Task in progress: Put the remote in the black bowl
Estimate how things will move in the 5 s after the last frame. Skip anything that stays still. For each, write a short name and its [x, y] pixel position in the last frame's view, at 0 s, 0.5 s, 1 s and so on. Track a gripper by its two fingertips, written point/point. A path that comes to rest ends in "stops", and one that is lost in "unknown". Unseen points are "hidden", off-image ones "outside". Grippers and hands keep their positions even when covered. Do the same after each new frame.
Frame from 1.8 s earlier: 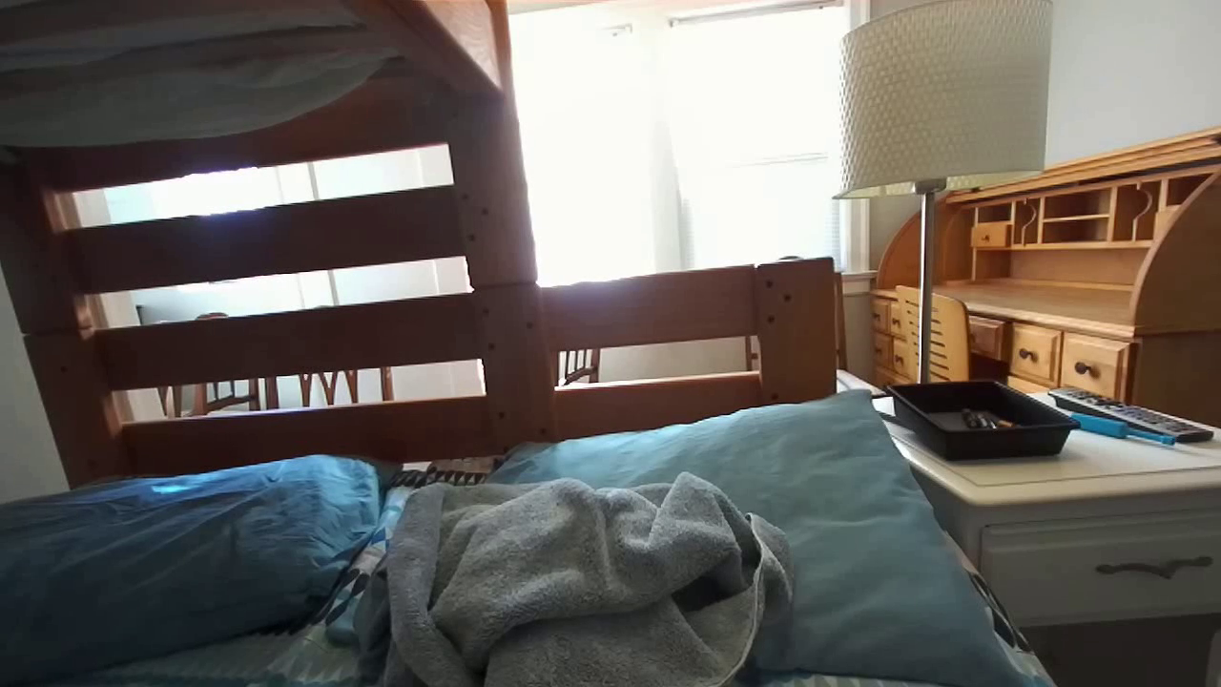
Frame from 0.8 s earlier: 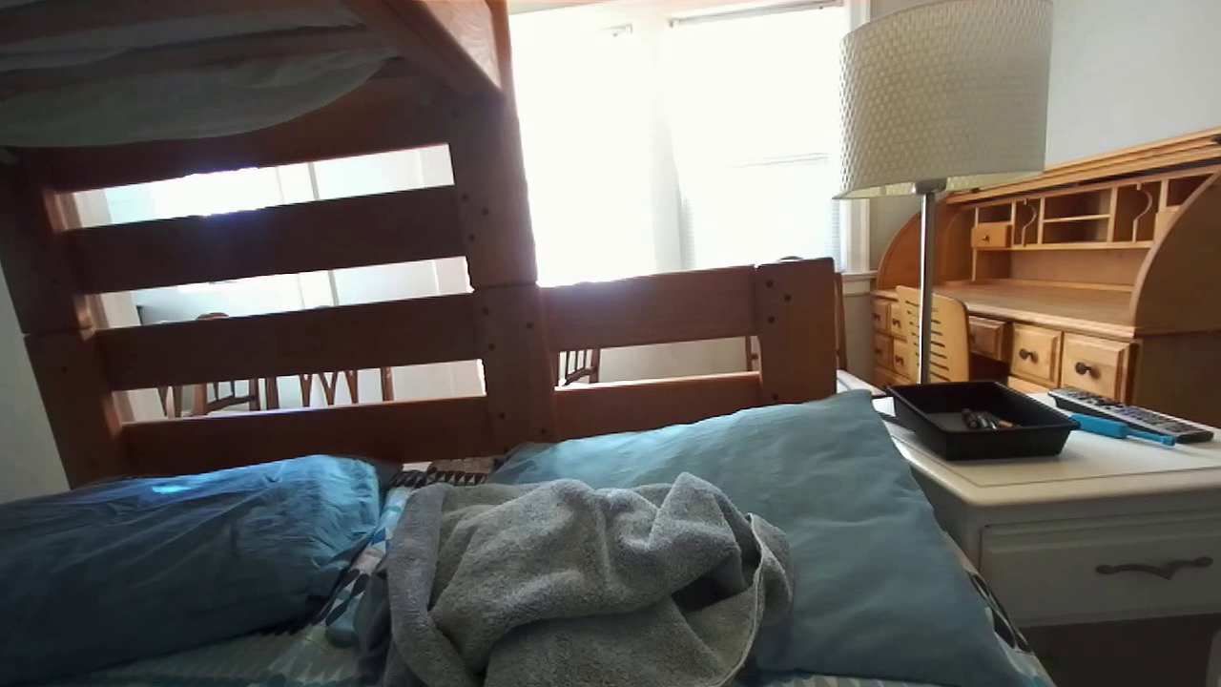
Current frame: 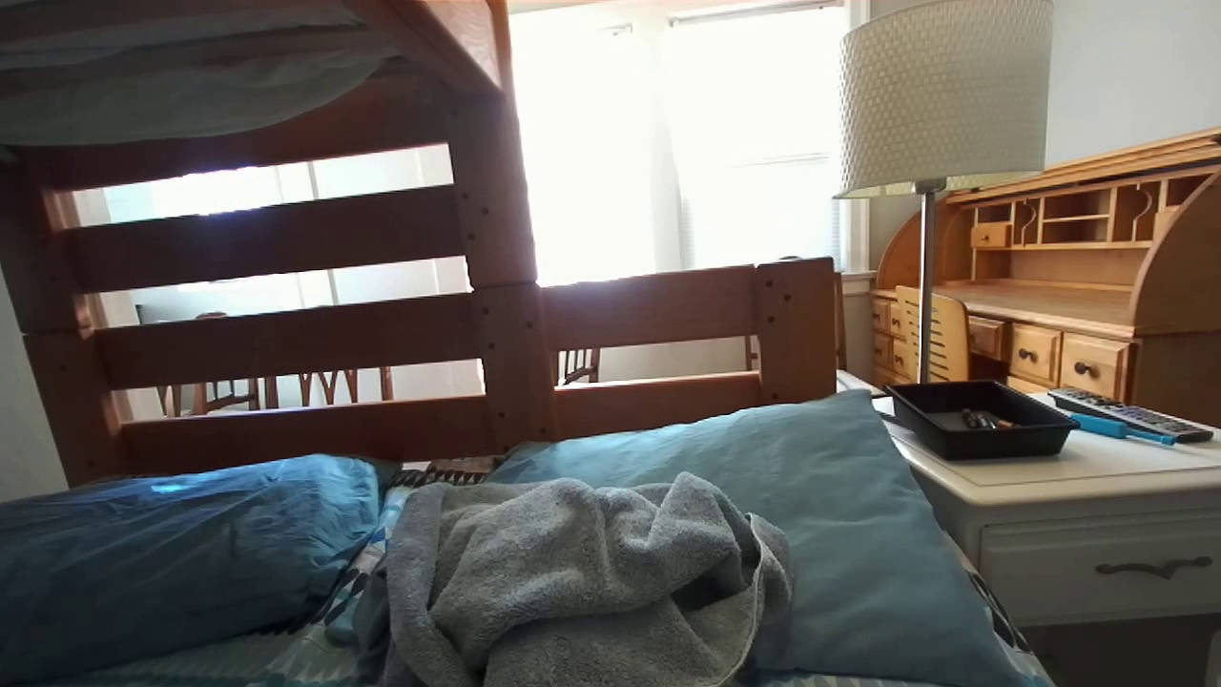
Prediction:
gripper: outside outside outside outside/[1197, 323] [1219, 326]/[1157, 341] [1182, 376]/[1129, 390] [1159, 394]/[1110, 406] [1121, 393]/[1076, 404] [1116, 407]/[1072, 417] [1119, 411]/[1081, 419] [1110, 413]/[1083, 418]

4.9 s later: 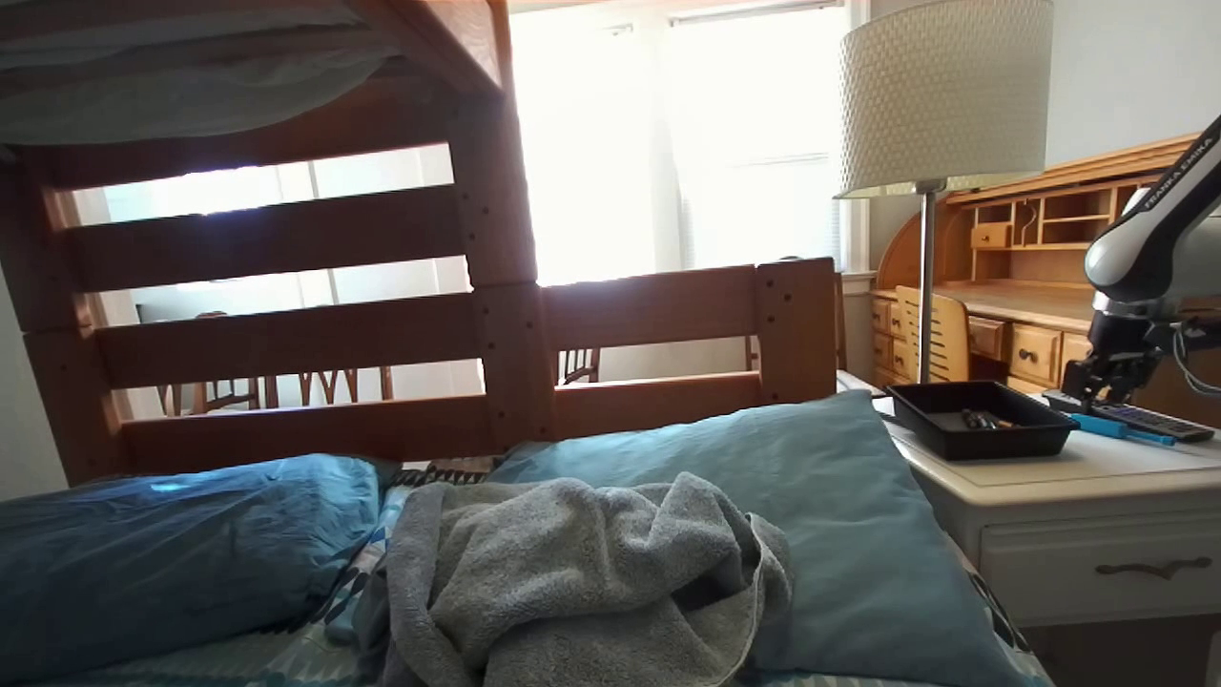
remote control: [1127, 414] [1122, 405] [1100, 380] [1066, 371] [1019, 367] [981, 375] [949, 388] [957, 394] [973, 398] stops
gripper: [1110, 413]/[1083, 418] [1108, 404]/[1081, 410] [1081, 378]/[1057, 385] [1043, 368]/[1024, 377] [990, 356]/[974, 367] [944, 367]/[932, 380] [919, 379]/[908, 392] [927, 384]/[912, 401] [987, 366]/[958, 384] [1080, 359]/[1040, 374] [1117, 350]/[1051, 355]

